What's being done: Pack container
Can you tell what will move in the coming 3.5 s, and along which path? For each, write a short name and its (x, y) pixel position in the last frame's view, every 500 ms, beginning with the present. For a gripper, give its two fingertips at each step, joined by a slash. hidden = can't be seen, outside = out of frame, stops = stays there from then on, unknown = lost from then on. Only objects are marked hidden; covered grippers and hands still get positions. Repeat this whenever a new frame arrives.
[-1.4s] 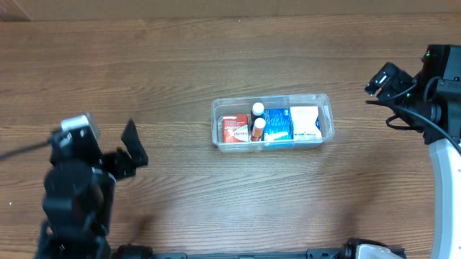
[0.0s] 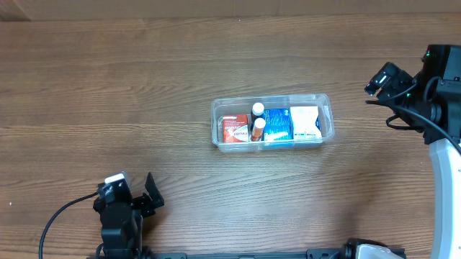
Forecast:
robot's right gripper: (370, 85)/(405, 107) (369, 92)/(405, 115) (393, 69)/(443, 78) (338, 160)/(376, 159) (323, 174)/(358, 171) stops

